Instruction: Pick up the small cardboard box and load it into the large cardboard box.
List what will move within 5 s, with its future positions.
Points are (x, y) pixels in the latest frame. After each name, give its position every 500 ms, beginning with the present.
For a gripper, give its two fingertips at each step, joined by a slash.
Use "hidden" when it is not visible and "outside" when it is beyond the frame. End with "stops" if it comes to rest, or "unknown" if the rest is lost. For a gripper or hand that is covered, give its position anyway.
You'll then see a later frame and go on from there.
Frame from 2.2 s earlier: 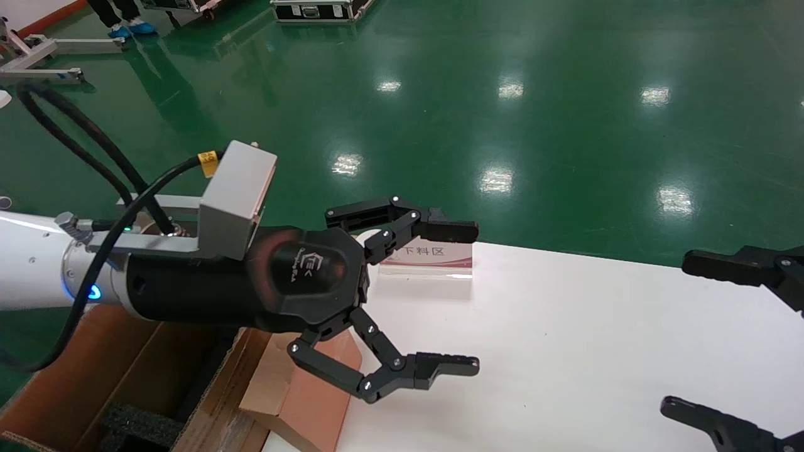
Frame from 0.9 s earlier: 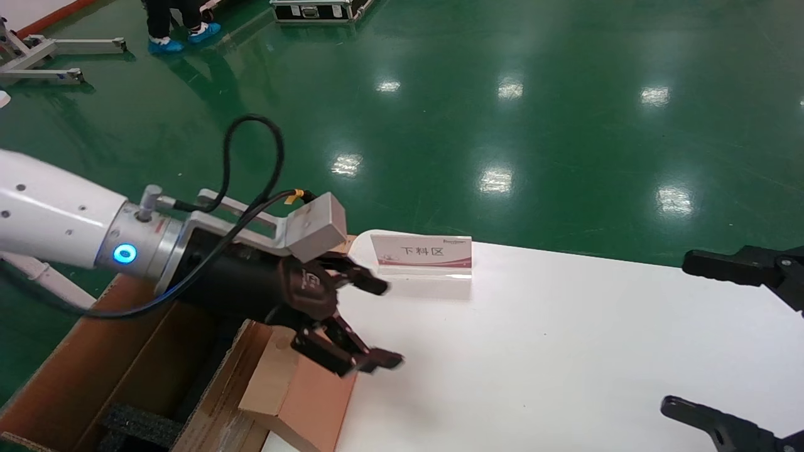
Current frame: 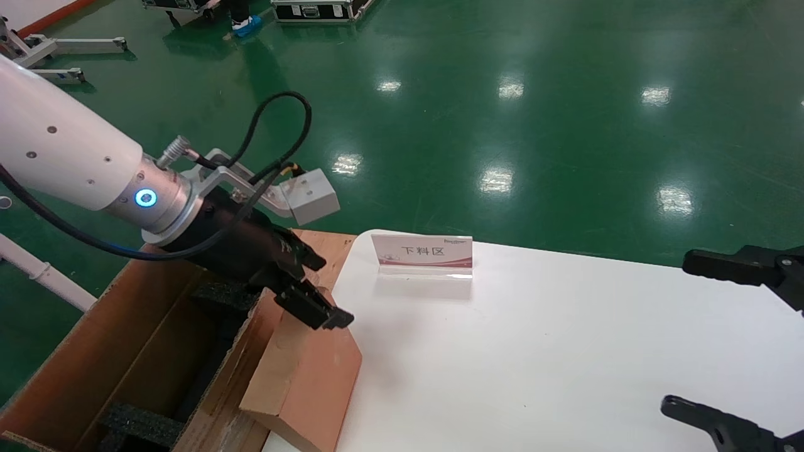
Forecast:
small cardboard box: (305, 377) (305, 377) (305, 377) (304, 377) (302, 376) (301, 376) (288, 329) (268, 253) (248, 176) (175, 225) (104, 296)
robot's left gripper: (353, 325)/(337, 277) (342, 350)/(325, 301) (314, 353)/(295, 306) (301, 372)/(280, 327) (300, 381)/(280, 335) (300, 380)/(281, 337) (299, 374)/(285, 344) (311, 322)/(304, 309) (270, 186)/(264, 178) (151, 197)/(144, 190) (112, 278)/(105, 272)
robot's right gripper: (670, 412)/(685, 260) (670, 412)/(685, 260) (670, 412)/(684, 260) (670, 412)/(684, 260) (671, 411)/(685, 260) (667, 405)/(681, 263) (652, 377)/(663, 277) (642, 340)/(647, 302) (642, 325)/(643, 316) stops

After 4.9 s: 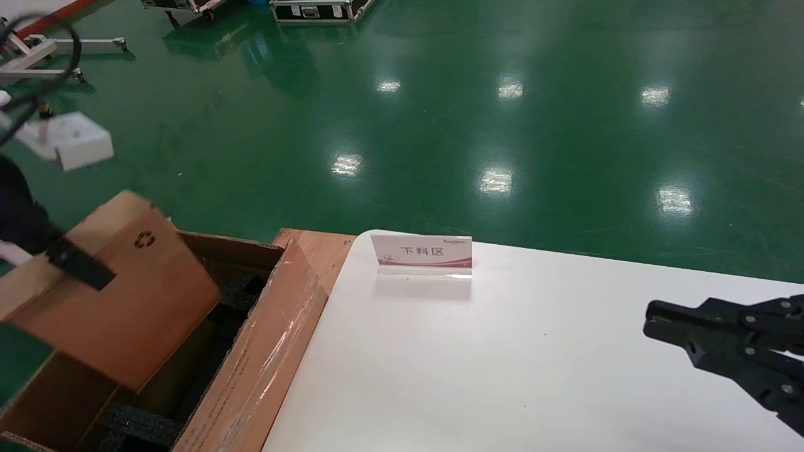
small cardboard box: (107, 290) (93, 319) (91, 332) (104, 321) (114, 326) (125, 334) (130, 338) (138, 345) (178, 377) (201, 395) (201, 395)
robot's left gripper: (117, 266)/(111, 259) (96, 308)/(89, 302) (97, 310)/(90, 305) (102, 301)/(95, 296) (106, 303)/(99, 299) (117, 315)/(110, 311) (120, 320)/(114, 316) (122, 322)/(110, 314) (140, 314)/(115, 295) (219, 256)/(189, 225) (270, 241)/(241, 205)
robot's right gripper: (642, 325)/(643, 316) (642, 341)/(647, 302) (651, 376)/(663, 278) (667, 406)/(681, 262) stops

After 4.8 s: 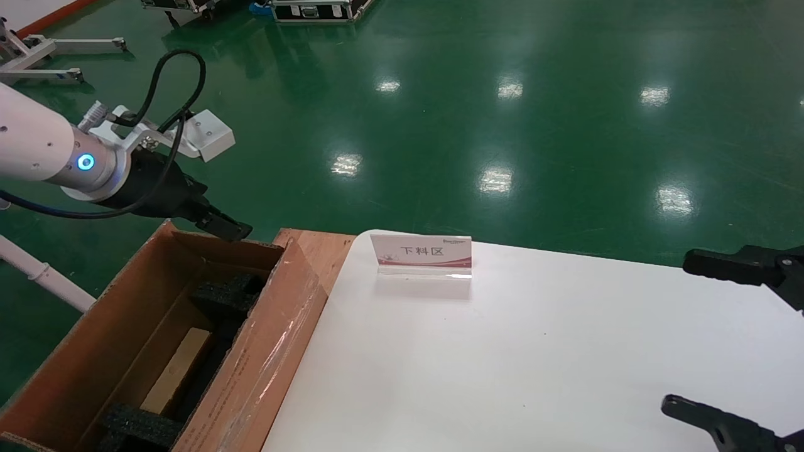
robot's left gripper: (250, 236)/(219, 201) (317, 268)/(294, 230) (402, 323)/(387, 273) (469, 365)/(462, 295) (486, 375)/(488, 273) (465, 364)/(467, 246) (466, 365)/(469, 248) (468, 367)/(471, 251) stops

